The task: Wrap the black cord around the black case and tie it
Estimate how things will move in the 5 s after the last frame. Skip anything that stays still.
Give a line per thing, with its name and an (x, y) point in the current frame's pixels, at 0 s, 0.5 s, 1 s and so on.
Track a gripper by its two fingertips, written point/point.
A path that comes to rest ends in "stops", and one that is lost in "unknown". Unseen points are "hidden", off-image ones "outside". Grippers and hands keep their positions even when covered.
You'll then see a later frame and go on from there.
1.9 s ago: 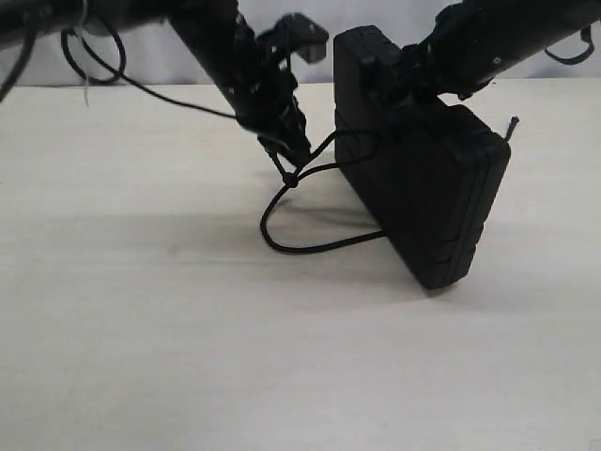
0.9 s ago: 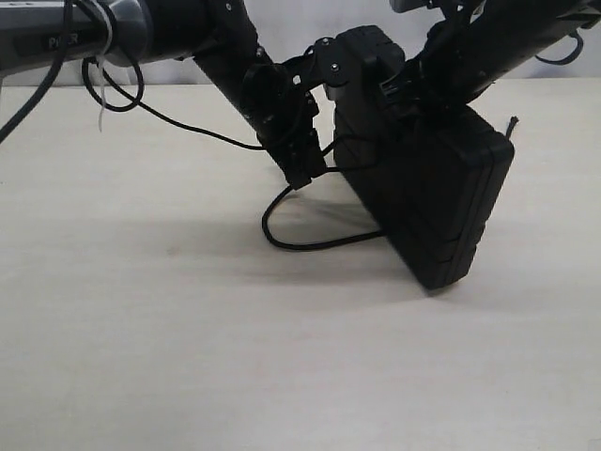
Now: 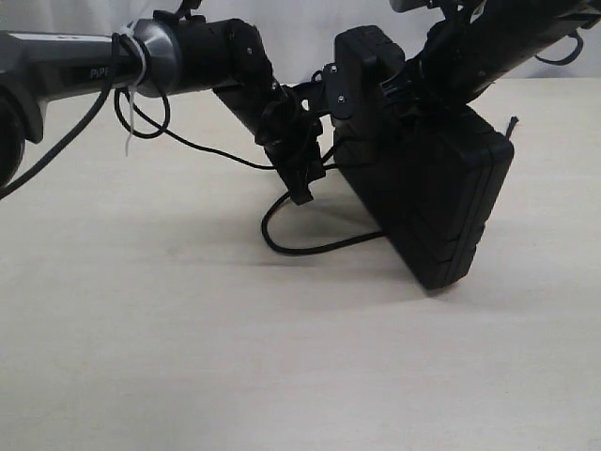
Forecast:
black cord: (362, 188) (368, 160) (370, 172) (370, 160) (372, 168) (373, 177) (372, 175) (360, 165) (359, 160) (358, 177) (357, 202)
robot's left gripper: (320, 174)/(321, 176) (327, 124)/(327, 125) (328, 154)/(329, 156) (326, 128)/(326, 129) (332, 165)/(333, 166) (335, 166)/(336, 167) (324, 157)/(325, 158) (301, 146)/(302, 148) (321, 105)/(321, 107) (328, 151)/(329, 153) (329, 142)/(340, 156)
robot's right gripper: (393, 113)/(415, 104) (377, 103)/(418, 90) (389, 48)/(437, 35) (392, 62)/(440, 48) (411, 115)/(458, 99) (429, 132)/(492, 108) (421, 155)/(474, 133) (423, 158)/(470, 137) stops

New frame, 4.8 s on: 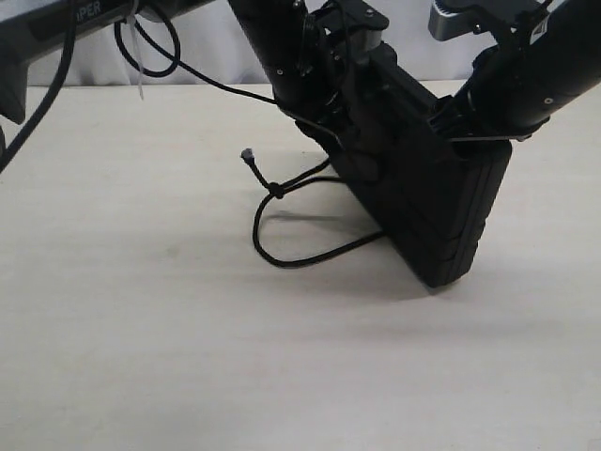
black plastic case: (414, 163) (414, 163) (414, 163) (414, 163) (414, 163) (414, 163) (414, 163) (414, 163) (414, 163) (411, 165) (395, 170)
black cord: (357, 195) (357, 211) (357, 211) (356, 210) (356, 208) (359, 194) (368, 167) (373, 135) (380, 152) (396, 158) (390, 161)
robot's left gripper: (329, 142)/(339, 154) (280, 154)/(296, 184) (281, 176)/(290, 210) (272, 184)/(280, 216) (274, 197)/(277, 206) (277, 162)/(281, 171) (289, 112)/(297, 116) (284, 89)/(292, 92) (313, 124)/(323, 125) (369, 126)/(379, 130) (377, 108)/(388, 113)
robot's right gripper: (421, 158)/(467, 137) (421, 158)/(467, 137) (421, 158)/(467, 137) (421, 158)/(467, 137) (421, 158)/(467, 137) (421, 158)/(467, 137) (421, 158)/(467, 137) (421, 158)/(467, 137) (420, 158)/(466, 137) (413, 158)/(458, 138) (407, 159)/(449, 137)

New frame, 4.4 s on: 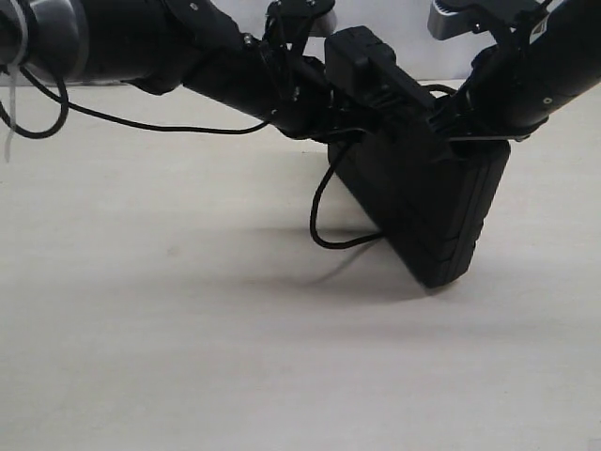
black plastic case: (414, 163) (398, 169) (383, 174) (373, 178) (331, 180) (300, 199) (290, 225) (289, 235) stops
black cord: (397, 158) (391, 160) (385, 163) (379, 164) (344, 180) (322, 184) (307, 193) (300, 200) stops
robot's left gripper: (359, 131)/(369, 134) (377, 108)/(387, 113) (341, 102)/(381, 127) (316, 76)/(356, 102) outside outside outside/(151, 9) (144, 87)/(182, 100) (224, 152)/(246, 165) (233, 178)/(246, 187) (212, 167)/(240, 184)
robot's right gripper: (418, 158)/(463, 138) (407, 160)/(449, 137) (397, 168)/(436, 139) (388, 173)/(427, 145) (355, 200)/(393, 162) (320, 253)/(348, 199) (302, 293)/(335, 230) (298, 314)/(332, 262) (360, 190)/(411, 163) (428, 146)/(474, 152) (422, 144)/(465, 151)

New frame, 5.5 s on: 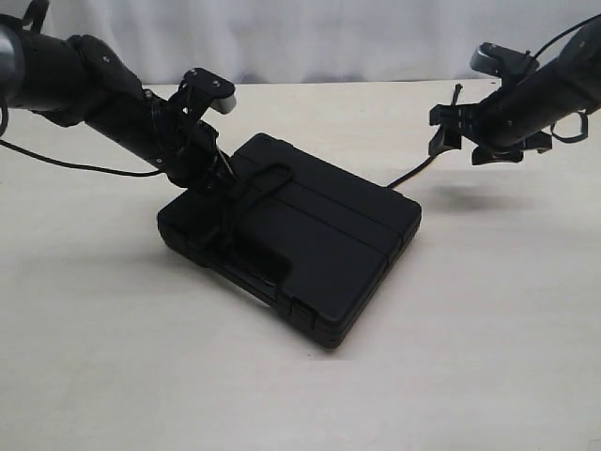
black plastic case: (289, 235) (291, 232) (292, 230) (294, 228) (295, 226) stops
black cord: (303, 199) (306, 191) (308, 182) (309, 175) (308, 170) (306, 164) (308, 164) (309, 167) (310, 168) (315, 170) (319, 170)
robot's left gripper: (237, 194)/(239, 195) (266, 149)/(267, 149) (275, 134)/(276, 135) (278, 134)/(279, 135) (278, 134)/(279, 135) (283, 112)/(284, 114) (284, 112)/(285, 113) (292, 120)/(292, 121) stops
robot's right gripper: (429, 151)/(470, 160) (434, 151)/(462, 162) (428, 139)/(447, 146) (429, 143)/(431, 144) (428, 111)/(431, 109) (397, 129)/(399, 127) (393, 97)/(417, 90) (391, 151)/(422, 142) (404, 154)/(406, 153) (440, 177)/(442, 176) (447, 139)/(450, 138)

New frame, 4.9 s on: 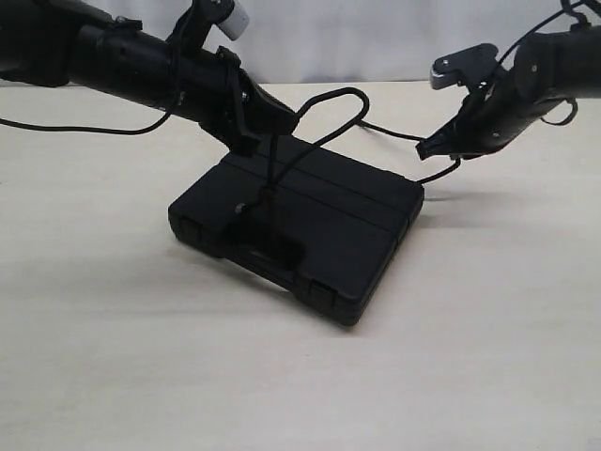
black plastic case: (297, 224) (297, 224) (297, 224) (289, 225) (257, 228) (246, 218) (211, 225) stops
black cord: (319, 170) (317, 168) (316, 167) (313, 169) (296, 177) (283, 179) (268, 186) (269, 189) stops
robot's left gripper: (294, 123)/(295, 124) (288, 115)/(288, 116) (289, 116)/(290, 117) (292, 119)/(292, 120) (265, 111)/(266, 112) (251, 121)/(251, 122) (245, 110)/(246, 111) (251, 118)/(252, 120) (254, 129)/(255, 130) (254, 129)/(255, 130) (248, 131)/(249, 132)
robot's right gripper: (452, 154)/(455, 152) (425, 123)/(433, 121) (423, 156)/(453, 151) (416, 166)/(421, 165) (359, 258)/(362, 257) (357, 206)/(360, 206) (308, 248)/(311, 246) (388, 202)/(415, 202) (378, 205)/(404, 201) (374, 205)/(381, 203) (371, 203)/(374, 201)

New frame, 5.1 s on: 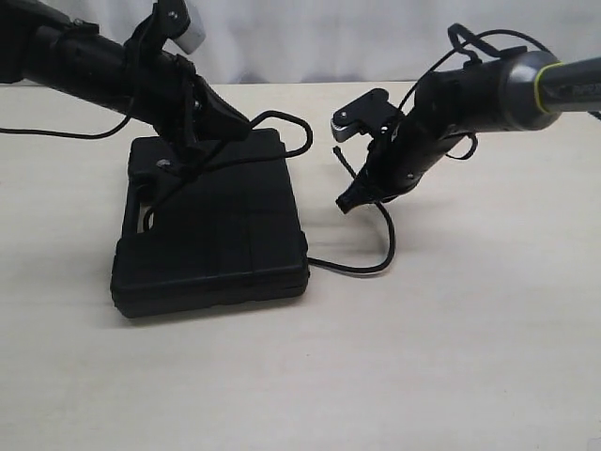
black cord: (265, 191) (258, 187) (254, 184) (254, 186) (253, 184) (250, 182) (247, 183) (244, 178) (241, 174) (239, 170) (237, 167)
robot's left gripper: (248, 132)/(248, 133) (250, 135)/(251, 137) (261, 124)/(262, 125) (258, 127)/(259, 127) (260, 129)/(261, 129) (245, 133)/(261, 132) (230, 115)/(254, 105) (221, 127)/(241, 118) (234, 127)/(248, 115) (238, 121)/(250, 108) (240, 122)/(251, 123)
robot's right gripper: (368, 199)/(370, 197) (339, 183)/(341, 181) (312, 180)/(314, 177) (313, 188)/(315, 186) (307, 169)/(309, 166) (307, 172)/(309, 169) (302, 177)/(303, 174) (298, 166)/(299, 162) (291, 158)/(292, 155) (295, 142)/(297, 139) (297, 130)/(300, 128)

